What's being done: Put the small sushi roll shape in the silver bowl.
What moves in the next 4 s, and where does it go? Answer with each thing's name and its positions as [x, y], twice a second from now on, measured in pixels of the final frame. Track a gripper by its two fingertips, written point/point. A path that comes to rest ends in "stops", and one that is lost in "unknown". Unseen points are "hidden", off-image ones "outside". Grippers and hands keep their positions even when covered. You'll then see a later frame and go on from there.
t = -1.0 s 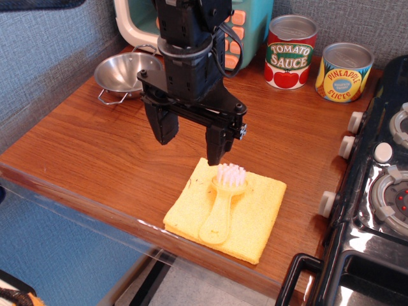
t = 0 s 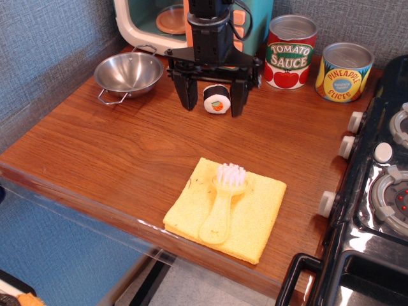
small toy sushi roll: [217, 99] [217, 99] [217, 99] [218, 100] [194, 54] [143, 35] [140, 71] [128, 74] [131, 74]
black robot gripper: [190, 109]/[236, 115] [197, 92]/[240, 95] [194, 101]/[237, 105] [203, 108]/[233, 111] [180, 62]/[208, 65] [128, 39]/[157, 42] [115, 49]/[154, 52] [119, 57]/[159, 60] [136, 81]/[180, 89]

